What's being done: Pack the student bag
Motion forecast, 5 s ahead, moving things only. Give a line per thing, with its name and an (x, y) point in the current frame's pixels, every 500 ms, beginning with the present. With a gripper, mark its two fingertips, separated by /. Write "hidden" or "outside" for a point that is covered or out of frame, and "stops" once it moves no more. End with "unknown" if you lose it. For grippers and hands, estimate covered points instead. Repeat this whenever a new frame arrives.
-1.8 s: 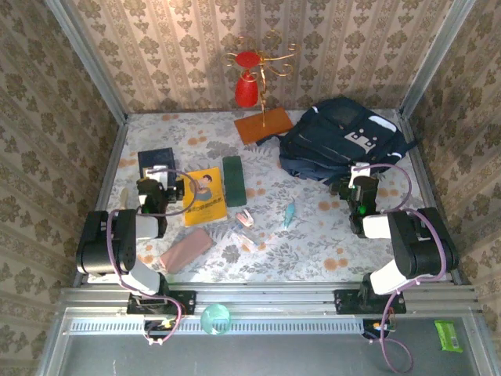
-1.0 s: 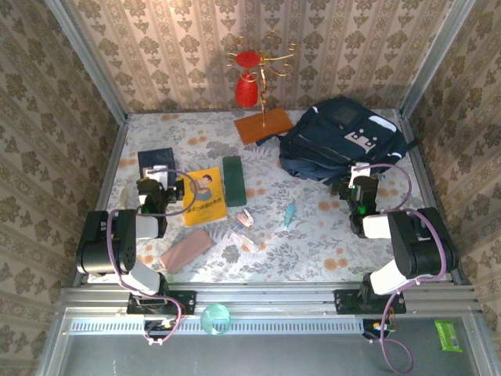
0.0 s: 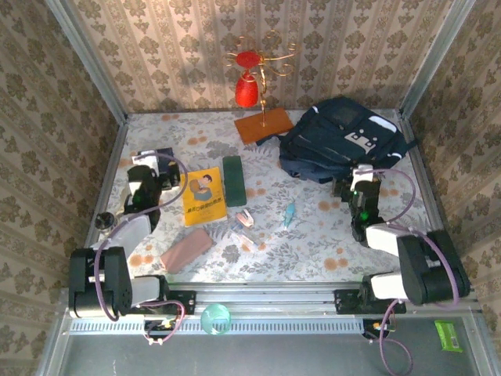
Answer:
navy backpack: (341, 141) (342, 150) (342, 150) (344, 151) (339, 153) (338, 158) (352, 159) (348, 161) (334, 166) (319, 169) (311, 167)
light blue correction tape: (289, 215) (289, 215) (289, 215) (289, 215) (289, 215) (289, 216) (285, 218) hidden hidden hidden (241, 215)
pink stapler: (245, 219) (245, 219) (245, 219) (245, 219) (245, 219) (245, 219) hidden hidden hidden (231, 221) (230, 221)
robot's left gripper: (142, 167)/(170, 163) (159, 169)/(184, 162) (185, 164)/(211, 161) (189, 170)/(214, 168) (211, 177)/(234, 176) (253, 191)/(273, 200) (284, 195)/(300, 206) (265, 205)/(279, 214) (239, 206)/(252, 214) (240, 193)/(262, 201) (257, 189)/(274, 190)
robot's right gripper: (341, 177)/(368, 179) (372, 166)/(397, 179) (311, 165)/(333, 160) (312, 164)/(324, 157) (323, 147)/(324, 147) (329, 144)/(329, 144) (341, 142)/(342, 142) (337, 145)/(338, 145) (312, 155)/(312, 155) (296, 152)/(297, 152) (294, 150)/(295, 150)

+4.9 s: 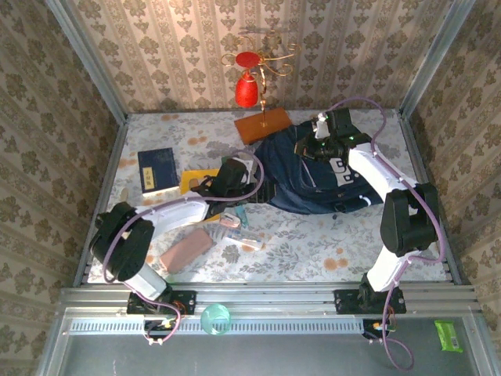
navy backpack: (315, 168) (297, 164) (279, 159) (269, 156) (267, 157) (267, 163) (266, 171) stops
robot's left gripper: (254, 187)/(273, 188) (268, 185)/(279, 183) (252, 173)/(253, 173) (232, 164)/(233, 163) (228, 165)/(229, 164) (221, 170)/(229, 163) (186, 185)/(211, 178) (235, 201)/(258, 208) (254, 192)/(266, 198) (261, 189)/(264, 190) (257, 190)/(259, 191)
robot's right gripper: (295, 151)/(296, 151) (291, 142)/(292, 142) (300, 149)/(315, 151) (289, 190)/(307, 173) (292, 212)/(303, 192) (293, 196)/(293, 196) (288, 198)/(289, 198) (280, 192)/(281, 192) stops

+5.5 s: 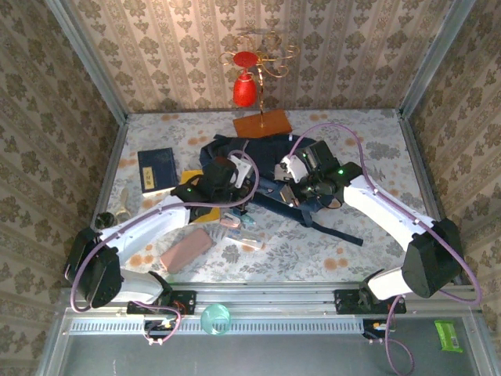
navy backpack: (270, 173) (277, 172) (281, 171) (286, 172) (291, 174) (296, 174) (302, 174) (309, 173) stops
robot's left gripper: (250, 188)/(251, 189) (240, 187)/(241, 188) (238, 190)/(239, 190) (254, 203)/(255, 203) (254, 203)/(255, 203) (243, 194)/(243, 194) (236, 195)/(236, 195) (227, 195)/(227, 195) (242, 197)/(252, 202) (248, 186)/(254, 193) (251, 189)/(257, 196)
robot's right gripper: (283, 194)/(284, 194) (294, 195)/(295, 194) (299, 198)/(305, 193) (270, 197)/(280, 185) (269, 199)/(271, 196) (288, 201)/(289, 201) (295, 204)/(296, 203) (314, 198)/(315, 198) stops

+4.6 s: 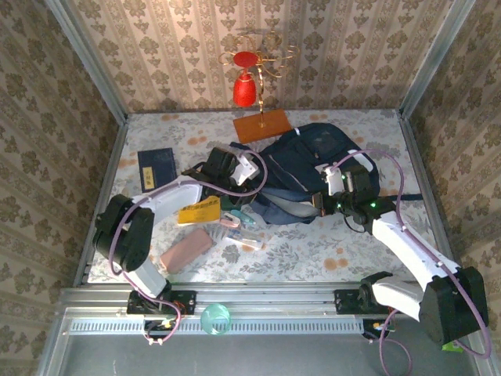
navy backpack: (312, 173) (312, 173) (312, 173) (312, 173) (312, 173) (315, 180) (317, 182) (318, 183) (321, 188) (315, 187) (315, 184)
robot's left gripper: (247, 187)/(254, 194) (251, 189)/(257, 196) (257, 189)/(258, 189) (248, 183)/(248, 183) (247, 184)/(247, 184) (260, 197)/(260, 197) (261, 200)/(261, 200) (257, 199)/(257, 199) (247, 192)/(247, 192) (250, 190)/(250, 190) (264, 204)/(265, 204)
robot's right gripper: (314, 199)/(315, 198) (314, 199)/(315, 199) (314, 199)/(314, 198) (317, 197)/(318, 197) (315, 197)/(320, 196) (282, 201)/(296, 193) (283, 199)/(297, 191) (294, 192)/(294, 192) (303, 191)/(303, 191) (297, 184)/(298, 184) (289, 172)/(299, 166)

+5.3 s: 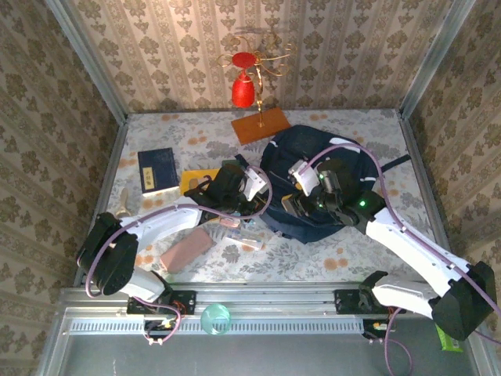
navy backpack: (315, 182) (315, 183) (315, 186) (312, 192) (308, 194) (307, 191) (306, 188) (305, 185) stops
robot's left gripper: (265, 205)/(265, 205) (265, 204)/(265, 204) (256, 199)/(256, 199) (252, 191)/(252, 191) (248, 186)/(248, 186) (252, 180)/(252, 180) (240, 177)/(249, 181) (245, 177)/(261, 189) (231, 170)/(251, 180) (175, 194)/(198, 189) (168, 198)/(188, 190)
robot's right gripper: (285, 199)/(297, 186) (279, 207)/(282, 204) (293, 205)/(293, 204) (317, 198)/(317, 198) (332, 183)/(332, 183) (338, 180)/(339, 180) (323, 181)/(324, 181) (299, 172)/(300, 172) (296, 158)/(297, 157) (292, 162)/(294, 162) (259, 192)/(273, 184)

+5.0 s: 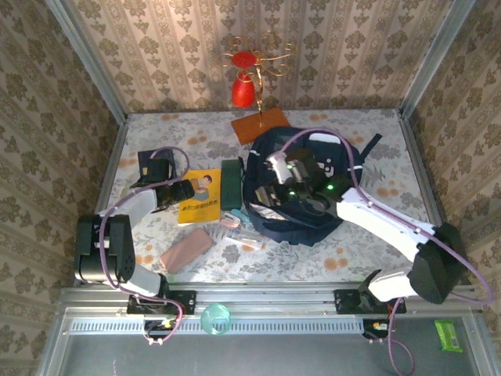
robot's left gripper: (168, 198)/(188, 190) (167, 201)/(187, 193) (170, 201)/(189, 194) (178, 203)/(195, 196) (175, 208)/(193, 201) (173, 208)/(191, 200) (174, 206)/(192, 199) (174, 205)/(191, 197) (174, 205)/(191, 197) (174, 205)/(192, 198) (179, 205)/(194, 198)
robot's right gripper: (261, 192)/(275, 184) (204, 213)/(220, 206) (209, 209)/(224, 206) (209, 207)/(224, 204) (205, 203)/(220, 201) (207, 198)/(222, 197) (212, 197)/(227, 196) (207, 201)/(224, 198) (206, 204)/(221, 201) (210, 203)/(224, 201) (208, 199)/(222, 198)

